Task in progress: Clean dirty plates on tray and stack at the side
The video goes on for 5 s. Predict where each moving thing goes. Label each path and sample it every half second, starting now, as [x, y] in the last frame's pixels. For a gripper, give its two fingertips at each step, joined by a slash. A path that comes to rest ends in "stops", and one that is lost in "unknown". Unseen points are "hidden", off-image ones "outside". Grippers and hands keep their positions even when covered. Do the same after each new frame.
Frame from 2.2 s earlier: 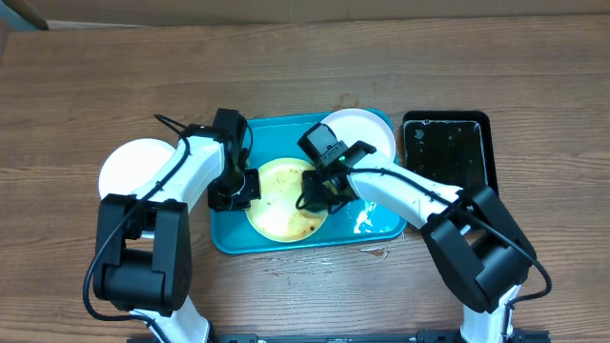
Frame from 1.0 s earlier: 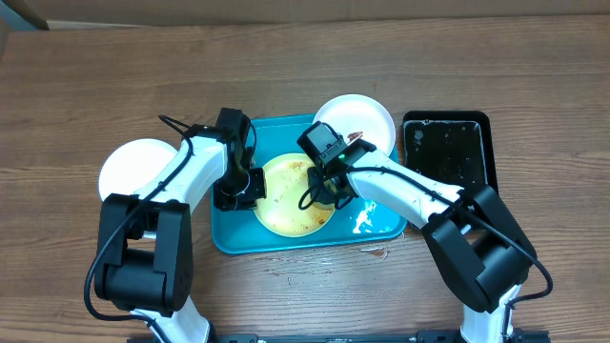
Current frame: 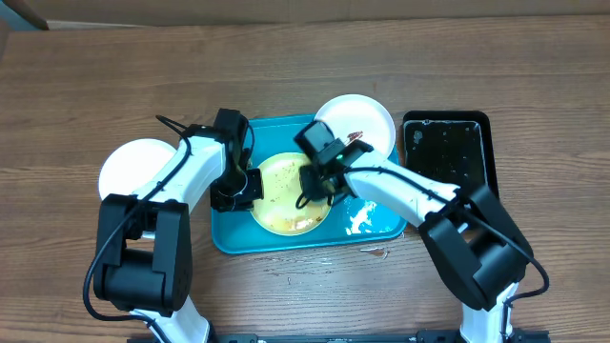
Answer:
yellow plate: [291, 193] [290, 203] [292, 196] [278, 186] [260, 185] [258, 169] [260, 149] [259, 133] [248, 135] [236, 138] [206, 153]
green and yellow sponge: [314, 189] [304, 210] [313, 188] [328, 165] [410, 170] [427, 173] [427, 175] stops
robot's left gripper: [251, 210]/[251, 210] [249, 210]/[249, 210] [251, 210]/[251, 210] [236, 190]/[236, 190] [216, 185]/[216, 185] [207, 173]/[208, 173] [211, 146]/[212, 146] [234, 130]/[234, 130] [234, 120]/[234, 120] [232, 121]/[232, 121] [171, 146]/[171, 146]
robot's right gripper: [318, 186]/[318, 186] [308, 209]/[308, 209] [313, 186]/[314, 186] [332, 164]/[332, 164] [427, 162]/[427, 163] [431, 167]/[432, 167] stops

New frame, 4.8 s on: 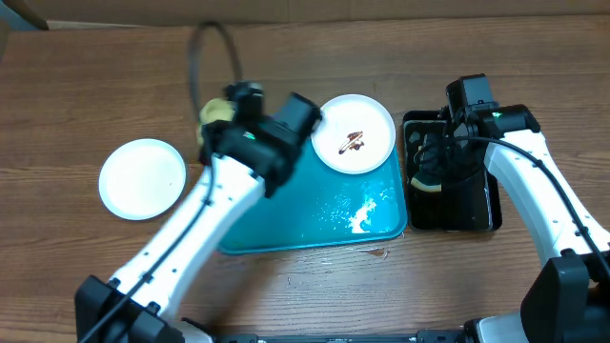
yellow plate: [230, 139] [172, 164] [141, 158] [141, 165] [141, 172] [141, 178] stops
white plate: [354, 134] [354, 134] [354, 134] [354, 134] [354, 134] [354, 134] [354, 134] [354, 134] [354, 134] [353, 139] [345, 160]
green and yellow sponge: [427, 179] [427, 179] [428, 180] [437, 169] [446, 157] [451, 156] [444, 177] [443, 180] stops
robot's left gripper: [203, 133]/[203, 133] [124, 165]/[124, 165] [95, 170]/[95, 170] [110, 178]/[130, 165] [202, 142]/[235, 133] [269, 110]/[307, 113] [297, 122]/[333, 126] [314, 136]/[333, 137] [305, 139]/[329, 140] [306, 134]/[327, 136] [304, 159]/[304, 159]
robot's right gripper: [431, 170]/[432, 170] [431, 170]/[432, 170] [432, 172]/[432, 172] [432, 172]/[432, 172] [454, 159]/[454, 159] [453, 152]/[453, 152] [445, 173]/[445, 173] [443, 178]/[443, 178] stops

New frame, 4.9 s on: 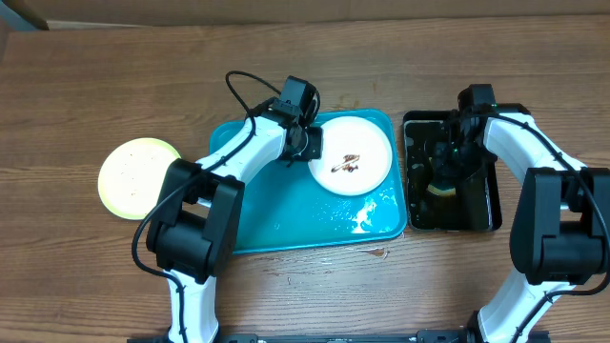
white plate: [350, 155] [327, 179] stops
green and yellow sponge: [442, 182] [439, 189] [441, 181] [443, 187] [443, 187] [447, 187] [443, 188] [414, 177] [374, 165] [341, 180] [318, 190]
robot's left gripper: [309, 153]/[309, 153] [286, 184]/[287, 184] stops
robot's right gripper: [443, 179]/[443, 179] [440, 185]/[442, 185] [436, 176]/[452, 178] [432, 181]/[446, 183] [443, 185]/[445, 185] [450, 189]/[451, 189] [440, 185]/[440, 185] [437, 187]/[438, 187] [360, 171]/[360, 171] [318, 190]/[318, 190] [320, 196]/[320, 196]

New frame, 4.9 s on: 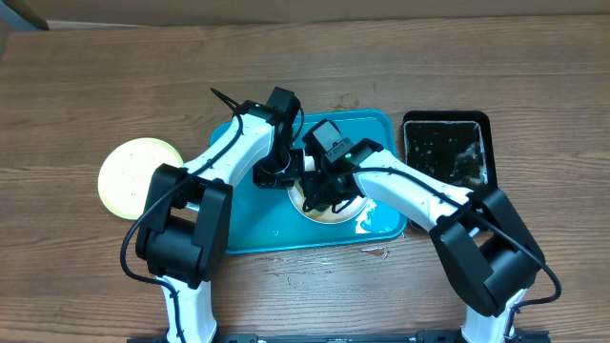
white plate: [330, 182] [330, 184] [330, 185] [330, 185] [328, 183] [304, 165] [276, 138] [257, 127] [222, 141] [183, 155] [139, 167]
green and yellow sponge: [315, 191] [327, 184] [337, 178] [340, 179] [355, 177] [406, 165] [444, 169] stops
robot's left gripper: [289, 187]/[289, 187] [290, 189]/[290, 189] [289, 191]/[289, 191] [289, 191]/[289, 191] [289, 190]/[289, 190] [265, 165]/[265, 165] [226, 143]/[227, 143] [241, 118]/[241, 118] [237, 115]/[237, 115] [145, 156]/[145, 156] [91, 193]/[99, 186]
robot's right gripper: [317, 198]/[317, 198] [345, 188]/[345, 188] [340, 172]/[341, 172] [342, 178]/[342, 178] [357, 171]/[357, 171] [419, 161]/[419, 161] [447, 168]/[447, 168] stops

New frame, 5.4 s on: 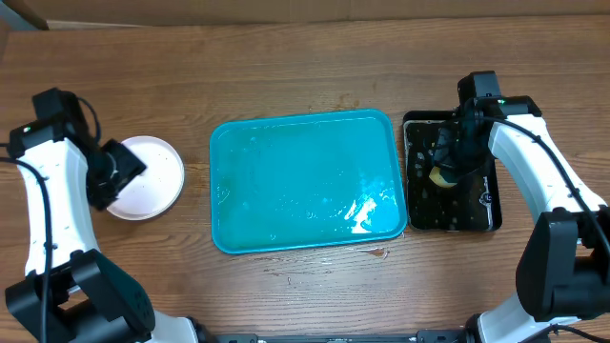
green and yellow sponge: [443, 172] [436, 158] [435, 178] [444, 178] [447, 186] [446, 183] [443, 178] [440, 173] stops
robot's left gripper: [118, 197]/[142, 175] [195, 182]/[224, 168] [215, 180]/[243, 171] [215, 180]/[244, 171] [215, 180]/[243, 171] [215, 180]/[243, 171] [215, 180]/[244, 171] [214, 181]/[244, 171] [214, 180]/[245, 170] [212, 192]/[242, 183] [200, 204]/[250, 200]
robot's right gripper: [447, 168]/[447, 168] [437, 161]/[437, 161] [432, 182]/[433, 182] [453, 173]/[453, 173] [448, 186]/[448, 186] [451, 167]/[451, 167] [442, 188]/[444, 189] [439, 160]/[456, 164] [445, 159]/[465, 163] [453, 153]/[486, 161] [452, 192]/[504, 202]

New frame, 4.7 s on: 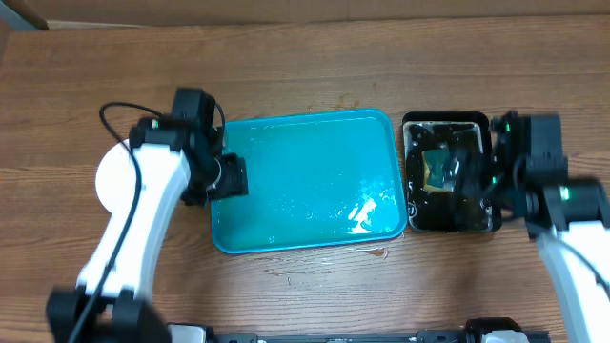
robot's left gripper: [215, 197]/[247, 190] [187, 215]/[239, 212] [180, 220]/[233, 216] [180, 220]/[233, 216] [180, 220]/[233, 216] [180, 220]/[233, 216] [180, 220]/[233, 216] [180, 220]/[233, 216] [179, 221]/[232, 216] [163, 223]/[214, 214] [167, 196]/[217, 194]
robot's right gripper: [446, 170]/[496, 181] [457, 195]/[510, 204] [455, 195]/[508, 204] [456, 196]/[509, 205] [451, 187]/[505, 185] [448, 188]/[500, 179] [435, 196]/[483, 192] stops

